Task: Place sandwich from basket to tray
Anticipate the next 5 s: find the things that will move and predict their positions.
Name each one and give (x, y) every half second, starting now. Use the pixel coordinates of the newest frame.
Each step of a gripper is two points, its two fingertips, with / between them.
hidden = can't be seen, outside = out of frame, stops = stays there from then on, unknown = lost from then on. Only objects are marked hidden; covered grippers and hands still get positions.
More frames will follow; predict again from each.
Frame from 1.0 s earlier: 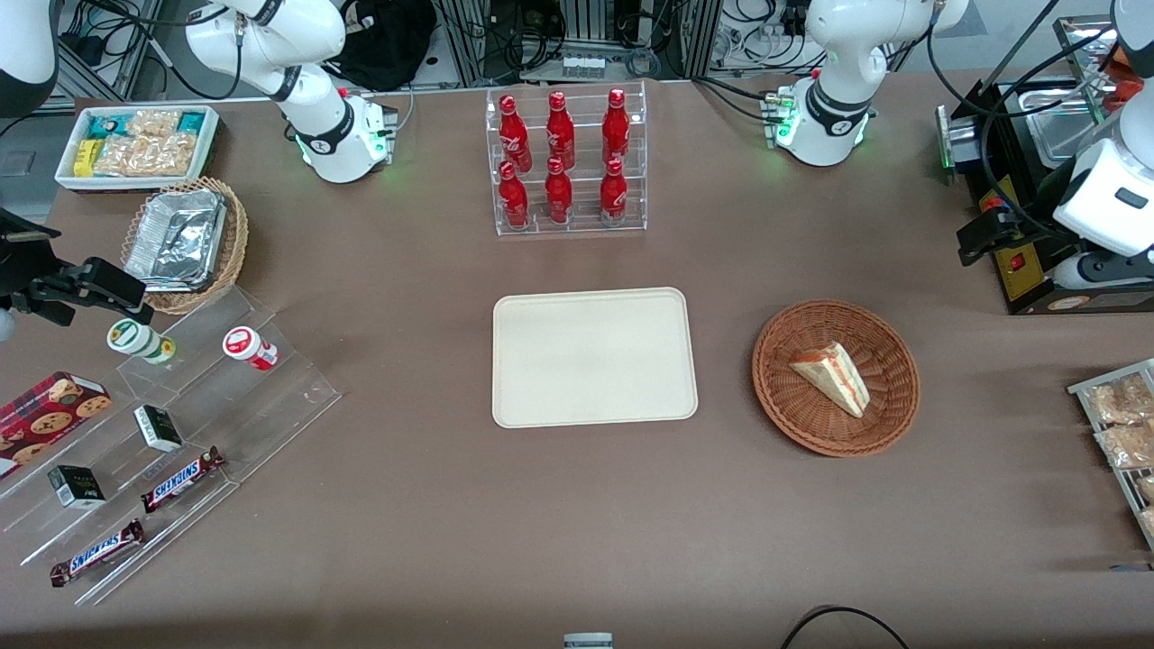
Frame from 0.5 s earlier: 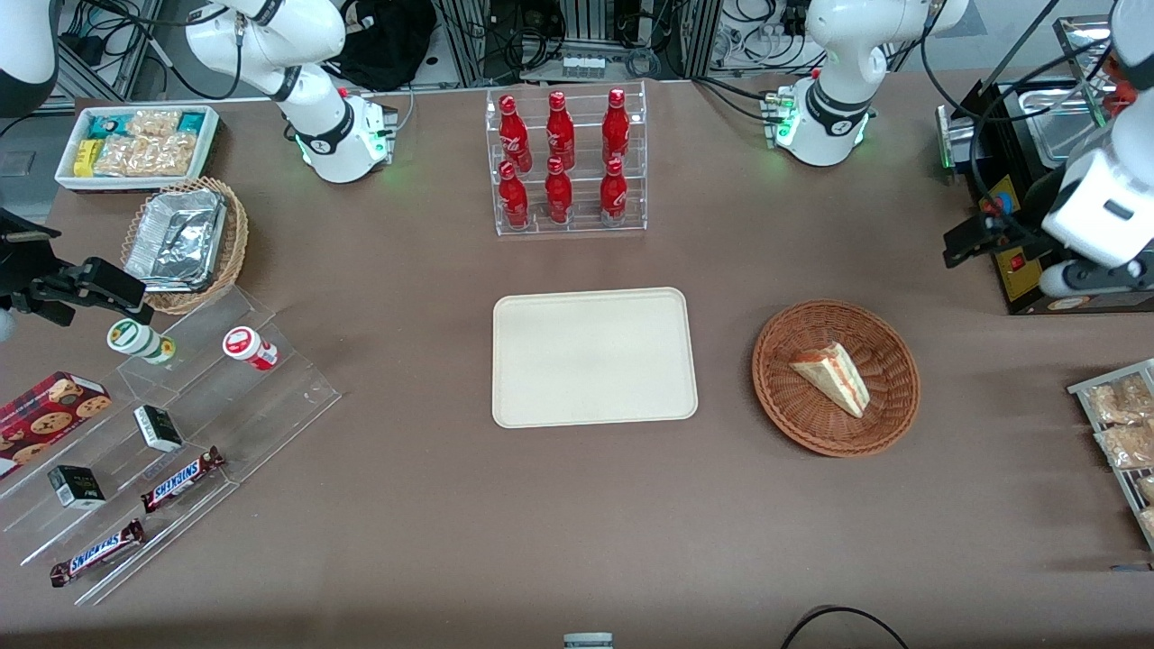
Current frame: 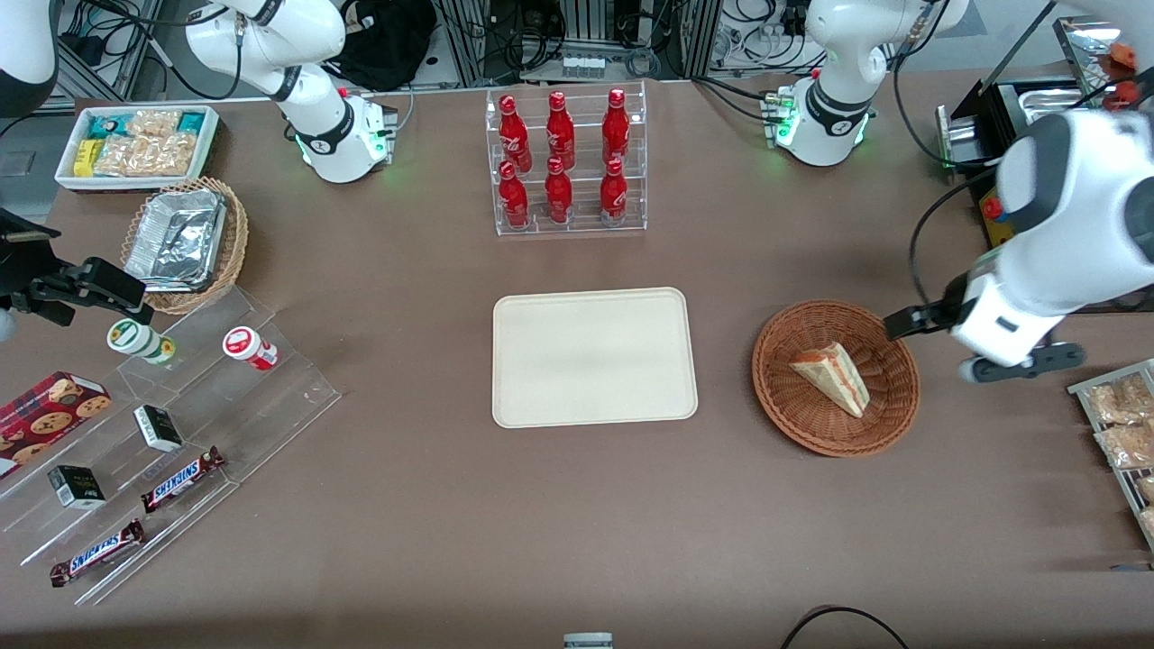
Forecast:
triangular sandwich: (831, 377) (831, 377) (831, 377) (832, 378) (838, 380) (823, 379) (693, 363) (614, 360) (597, 362) stops
gripper: (892, 334)/(952, 322) (835, 354)/(878, 328) (823, 357)/(856, 324) (814, 368)/(844, 337) (832, 371)/(840, 361) (833, 361)/(839, 357) (687, 324)/(695, 321) (604, 328)/(610, 327) (595, 337)/(602, 337) (583, 340)/(609, 338) (611, 351)/(665, 337)

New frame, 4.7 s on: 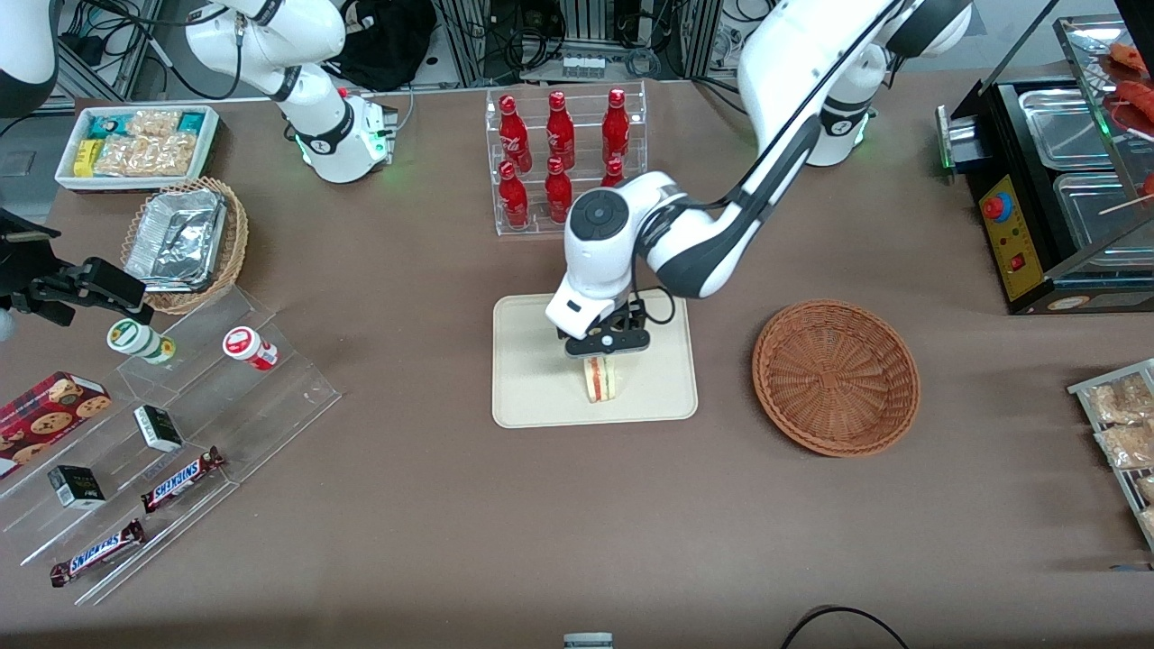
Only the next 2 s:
gripper: (580, 344)/(623, 338) (673, 348)/(728, 324) (796, 321)/(855, 293) (884, 280)/(951, 263) (939, 262)/(1009, 249)

